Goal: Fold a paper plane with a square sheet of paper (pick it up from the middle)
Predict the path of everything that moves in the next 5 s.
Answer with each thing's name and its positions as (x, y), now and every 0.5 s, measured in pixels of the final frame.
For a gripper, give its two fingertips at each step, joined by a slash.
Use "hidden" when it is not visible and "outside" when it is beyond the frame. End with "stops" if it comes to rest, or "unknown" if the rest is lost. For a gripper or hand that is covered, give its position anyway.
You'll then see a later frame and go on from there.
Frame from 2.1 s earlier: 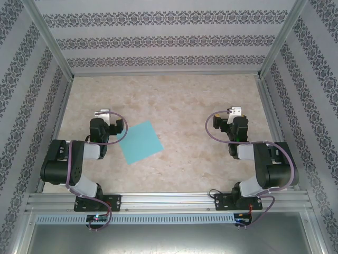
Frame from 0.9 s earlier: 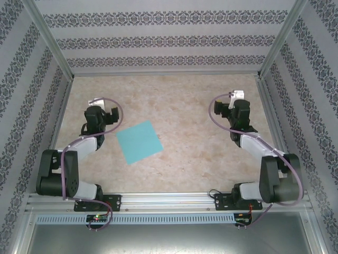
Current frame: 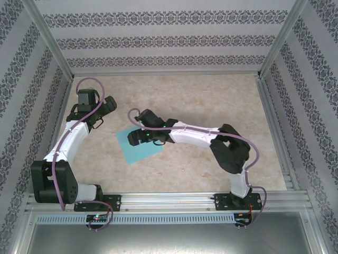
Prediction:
light blue paper sheet: (139, 142) (139, 142) (168, 133) (181, 129) (182, 129) (183, 130) (182, 128) (163, 125) (157, 125) (156, 126) (157, 128)
robot's left gripper: (95, 111)/(111, 103) (97, 113)/(113, 105) (98, 114)/(115, 106) (104, 119)/(119, 111) (110, 123)/(125, 115) (117, 125)/(130, 116) (134, 130)/(146, 121) (140, 126)/(148, 117) (146, 127)/(149, 121) (149, 125)/(150, 122) (149, 124)/(150, 124)
robot's right gripper: (132, 139)/(146, 134) (130, 148)/(144, 143) (155, 132)/(169, 131) (171, 126)/(187, 123) (174, 129)/(190, 123) (176, 130)/(190, 126) (178, 129)/(189, 126) (161, 122)/(165, 124) (156, 122)/(159, 125) (155, 121)/(159, 125) (157, 124)/(163, 130)

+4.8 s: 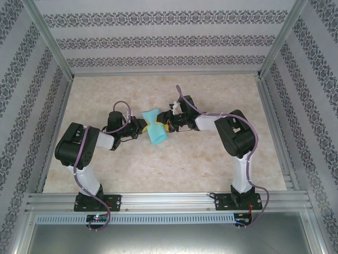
light blue paper sheet: (155, 126) (162, 129) (173, 137) stops
robot's left gripper: (149, 124)/(150, 124) (154, 125)/(154, 125) (167, 130)/(167, 130) (168, 134)/(169, 133) (166, 135)/(168, 132) (148, 131)/(157, 124) (144, 130)/(157, 124) (151, 131)/(161, 125) (160, 132)/(164, 129) (166, 131)/(168, 130) (167, 132)/(168, 132)
robot's right gripper: (155, 122)/(159, 127) (162, 124)/(171, 128) (175, 125)/(187, 128) (175, 131)/(185, 133) (176, 134)/(183, 136) (177, 135)/(183, 136) stops

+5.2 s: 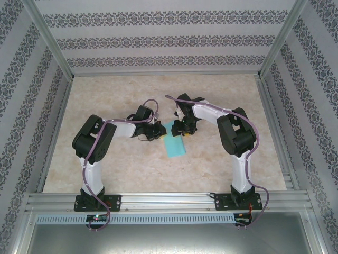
robot's right gripper: (176, 137)/(184, 137) (175, 136)/(183, 136) (170, 130)/(171, 130) (168, 134)/(168, 134) (168, 134)/(168, 134) (171, 134)/(171, 134) (169, 131)/(169, 131) (174, 135)/(174, 135) (182, 134)/(182, 134) (172, 138)/(172, 138) (180, 147)/(180, 147)

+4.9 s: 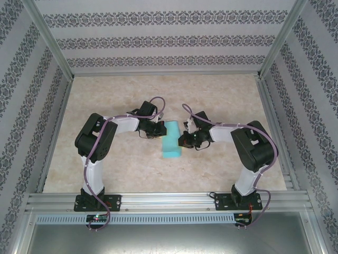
light blue paper sheet: (171, 139) (172, 139) (172, 139) (172, 139) (172, 139) (172, 140) (172, 140) (172, 140) (164, 140) (160, 140) (160, 140)
robot's left gripper: (165, 136)/(166, 136) (166, 135)/(166, 135) (165, 135)/(166, 135) (165, 135)/(166, 135) (166, 135)/(166, 135) (165, 135)/(166, 135) (165, 136)/(166, 135) (165, 136)/(165, 136) (156, 135)/(157, 135) (152, 136)/(153, 136) (156, 133)/(157, 133)
robot's right gripper: (178, 145)/(178, 145) (173, 139)/(173, 139) (173, 148)/(173, 148) (179, 157)/(180, 157) (172, 132)/(173, 132) (176, 129)/(176, 129) (179, 122)/(179, 122) (175, 124)/(176, 124) (183, 115)/(183, 115) (165, 135)/(165, 135) (165, 138)/(165, 138)

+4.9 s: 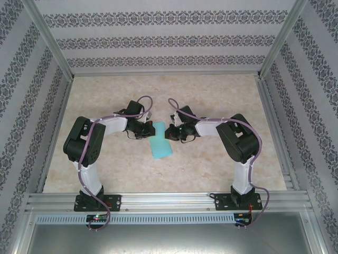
robot's left gripper: (155, 135)/(155, 135) (163, 131)/(163, 131) (162, 131)/(162, 131) (162, 131)/(162, 131) (162, 131)/(162, 131) (163, 131)/(163, 131) (167, 131)/(168, 131) (166, 131)/(166, 131) (163, 125)/(164, 125) (152, 115)/(153, 114) (127, 110)/(140, 104)
robot's right gripper: (165, 138)/(165, 138) (165, 138)/(165, 138) (166, 141)/(166, 141) (172, 154)/(172, 154) (167, 141)/(167, 141) (167, 145)/(167, 145) (167, 145)/(167, 145) (168, 146)/(168, 146) (169, 147)/(169, 147) (168, 151)/(168, 151) (159, 143)/(164, 143)

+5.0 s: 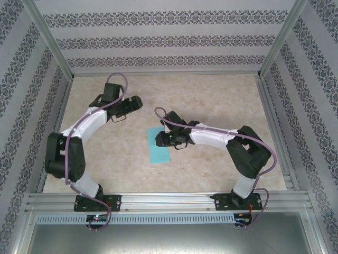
robot's left gripper: (126, 110)/(140, 104) (113, 130)/(128, 122) (127, 144)/(140, 135) (146, 154)/(154, 149) (151, 154)/(157, 149) (152, 154)/(157, 150) (152, 153)/(157, 150) (153, 153)/(157, 150) (157, 145)/(161, 143) (159, 143)/(164, 140) (159, 142)/(165, 138)
robot's right gripper: (159, 143)/(164, 143) (156, 135)/(163, 135) (161, 129)/(167, 130) (162, 127)/(168, 130) (161, 126)/(167, 130) (158, 127)/(163, 129) (162, 142)/(162, 142) (164, 147)/(164, 147) (164, 147)/(164, 147) (170, 142)/(172, 143) (169, 140)/(174, 142)

